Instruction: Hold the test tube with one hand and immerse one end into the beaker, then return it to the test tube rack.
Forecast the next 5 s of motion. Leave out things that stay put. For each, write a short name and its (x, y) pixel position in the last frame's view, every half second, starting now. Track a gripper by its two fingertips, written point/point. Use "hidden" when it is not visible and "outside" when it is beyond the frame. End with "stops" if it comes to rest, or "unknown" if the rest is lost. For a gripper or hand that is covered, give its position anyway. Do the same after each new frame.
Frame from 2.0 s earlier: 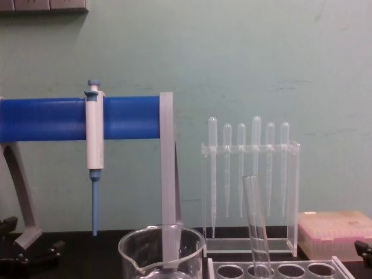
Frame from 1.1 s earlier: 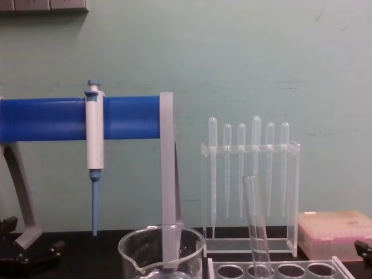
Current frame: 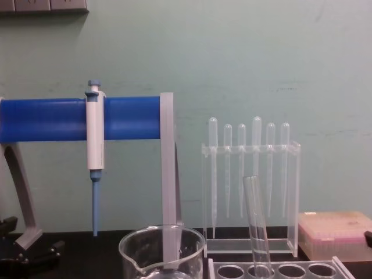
glass test tube: (259, 254) (259, 254) (259, 254) (259, 254) (259, 254) (264, 248) (267, 218) (270, 174) (271, 169) (271, 164) (271, 164)
robot's right gripper: (369, 238)/outside (347, 247)/outside (265, 218)/(302, 190) (233, 212)/(266, 199) (225, 219)/(250, 210) (237, 211)/(247, 207) (242, 176)/(251, 172) (245, 128)/(254, 124) (247, 115)/(256, 111) stops

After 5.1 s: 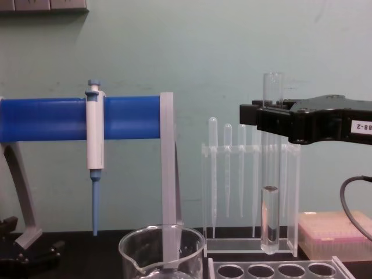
glass test tube: (271, 164) (271, 164) (256, 159) (205, 148) (166, 164) (157, 206) (157, 231) (161, 236) stops
robot's right gripper: (246, 116)/(255, 112) (246, 116)/(255, 112) (235, 113)/(245, 109) (174, 89)/(184, 86) (138, 119)/(149, 116) (132, 165)/(143, 161) (133, 190)/(144, 185) (138, 193)/(149, 187) stops

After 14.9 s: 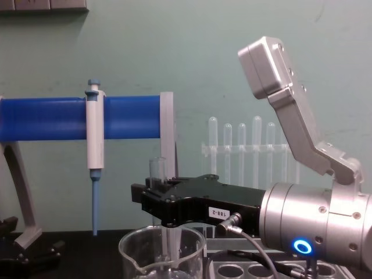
glass test tube: (161, 235) (161, 235) (160, 178) (198, 176) (236, 175) (267, 179) (270, 196) (271, 211) (270, 227) (269, 244) (267, 252)
robot's right gripper: (138, 192)/(149, 187) (138, 192)/(149, 187) (137, 130)/(148, 126) (152, 58)/(163, 57) (233, 80)/(243, 77) (242, 132)/(252, 127) (246, 150)/(256, 145) (249, 163)/(258, 158) (247, 184)/(257, 179) (246, 198)/(255, 192) (243, 208)/(252, 202)

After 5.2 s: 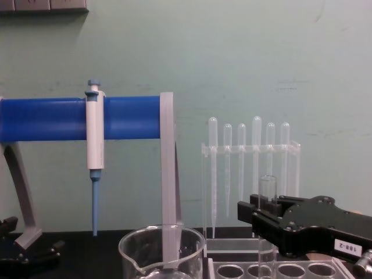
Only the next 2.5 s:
glass test tube: (267, 255) (265, 255) (255, 254) stops
robot's right gripper: (243, 211)/(252, 205) (237, 215)/(256, 202) (245, 192)/(284, 167) (343, 208)/outside (371, 239)/outside (362, 243)/outside

